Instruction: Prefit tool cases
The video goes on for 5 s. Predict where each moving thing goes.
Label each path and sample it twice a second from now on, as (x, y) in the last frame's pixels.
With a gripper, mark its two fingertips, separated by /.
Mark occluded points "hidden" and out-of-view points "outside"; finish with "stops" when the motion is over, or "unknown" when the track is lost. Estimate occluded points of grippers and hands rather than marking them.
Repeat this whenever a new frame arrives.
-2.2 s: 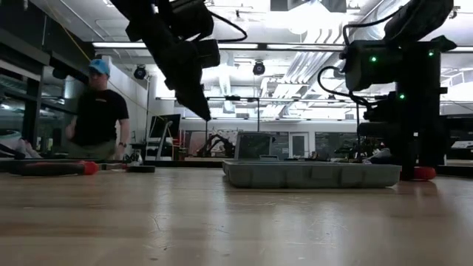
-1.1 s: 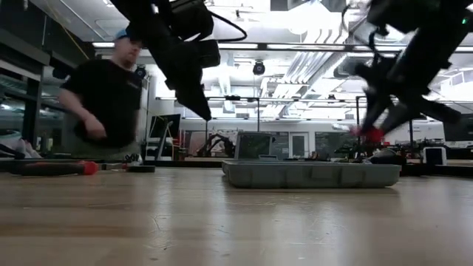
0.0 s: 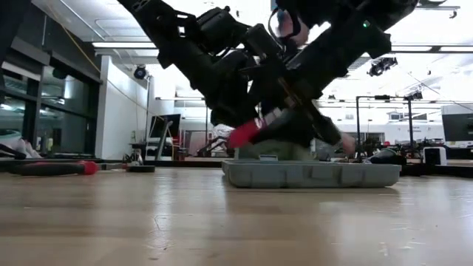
red-handled screwdriver: (250, 131) (252, 155) (253, 154) (253, 154) (253, 154) (268, 140) (284, 125) (283, 140) (276, 153) hidden hidden
grey plastic tool case: (310, 172) (312, 172) (312, 172) (312, 172) (312, 172) (310, 172) (308, 173) (302, 173) (288, 173) (281, 173) (278, 173)
robot's left gripper: (258, 134)/(262, 126) (256, 138)/(260, 131) (248, 141)/(251, 135) (239, 136)/(239, 130) (236, 164)/(236, 164) (236, 148)/(236, 147) (249, 130)/(250, 127) (257, 175)/(261, 171) (258, 185)/(267, 178) (243, 152)/(258, 138) (207, 147)/(220, 139)
robot's right gripper: (235, 122)/(251, 141) (238, 105)/(257, 129) (281, 95)/(300, 112) (310, 105)/(329, 117) (310, 106)/(329, 117) (311, 105)/(330, 116) (319, 110)/(338, 119) (328, 104)/(344, 114) (355, 78)/(364, 94) (379, 78)/(384, 98) (334, 109)/(342, 121)

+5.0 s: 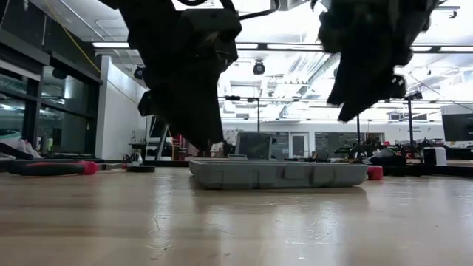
grey plastic tool case: (278, 173) (277, 173) (277, 173) (278, 173) (282, 174) (285, 174) (286, 174) (290, 174) stops
robot's left gripper: (207, 147)/(220, 139) (201, 148)/(213, 141) (217, 142)/(229, 135) (245, 172)/(255, 167) (244, 192)/(254, 188) (242, 194)/(252, 190) (243, 193)/(254, 189) (243, 194)/(253, 189) (253, 170)/(263, 163) (258, 131)/(267, 121) (210, 112)/(218, 107)
robot's right gripper: (334, 109)/(342, 121) (310, 181)/(310, 181) (300, 152)/(300, 152) (308, 170)/(308, 170) (311, 153)/(311, 153) (324, 185)/(324, 185) (310, 141)/(310, 141) (324, 171)/(324, 171) (328, 166)/(328, 166) (317, 137)/(317, 137) (321, 63)/(321, 63)

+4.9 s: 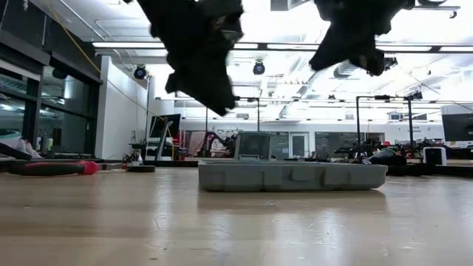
red and black pliers: (58, 168) (58, 168) (58, 168) (57, 168) (69, 167) (138, 157) (207, 147) (261, 140) (259, 141) (258, 138) (262, 126)
robot's left gripper: (226, 113)/(234, 107) (138, 121)/(146, 117) (75, 142)/(85, 143) (60, 171)/(76, 171) (64, 177)/(66, 177) (127, 138)/(129, 136) (211, 122)/(213, 119) (261, 139)/(262, 137) (258, 141)/(259, 139) (255, 144)/(257, 143) (261, 128)/(262, 127)
robot's right gripper: (315, 69)/(315, 69) (353, 68)/(353, 69) (346, 74)/(346, 74) (331, 81)/(336, 85) (329, 82)/(334, 86) (334, 86)/(339, 88) (334, 87)/(339, 89) (339, 90)/(344, 91) stops

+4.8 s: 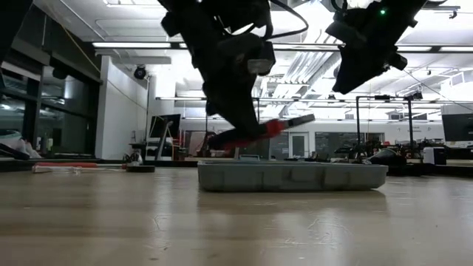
red and black pliers: (258, 132) (259, 129) (255, 131) (251, 136) (247, 144) (250, 149) (252, 153) (253, 158) (253, 160) (253, 160) hidden
robot's left gripper: (255, 135)/(257, 134) (255, 132)/(257, 131) (254, 133)/(255, 132) (250, 137)/(251, 136) (246, 145)/(248, 144) (246, 164)/(248, 163) (255, 157)/(257, 157) (252, 159)/(256, 158) (258, 154)/(262, 152) (272, 165)/(272, 165) (271, 142)/(271, 142)

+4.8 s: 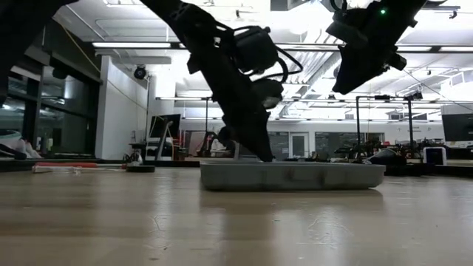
black tape roll: (140, 169) (140, 169) (140, 169) (140, 169) (140, 169) (140, 169) (145, 165) (156, 156) (195, 134) (208, 139) (211, 153)
robot's left gripper: (270, 161)/(270, 161) (266, 137)/(266, 137) (260, 95)/(260, 95) (217, 111)/(217, 111) (154, 148)/(154, 148) (154, 150)/(158, 149) (147, 169)/(152, 168) (150, 173)/(150, 173) (212, 125)/(212, 125) (227, 153)/(227, 153) (223, 159)/(225, 158)
robot's right gripper: (337, 91)/(342, 93) (333, 88)/(339, 91) (333, 101)/(338, 103) (318, 98)/(323, 102) (316, 100)/(321, 103) (315, 100)/(320, 103) stops

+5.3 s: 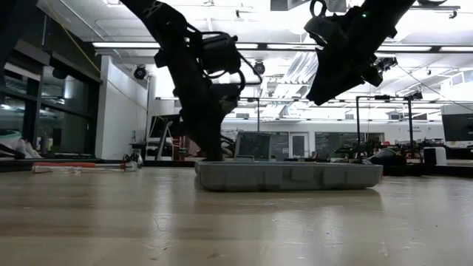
robot's left gripper: (217, 159)/(220, 157) (214, 155)/(218, 152) (219, 163)/(219, 163) (216, 151)/(216, 151) (200, 169)/(200, 169) (211, 153)/(211, 153) (209, 160)/(209, 160) (212, 164)/(212, 164) (210, 134)/(210, 134) (166, 132)/(167, 131) (109, 153)/(115, 154)

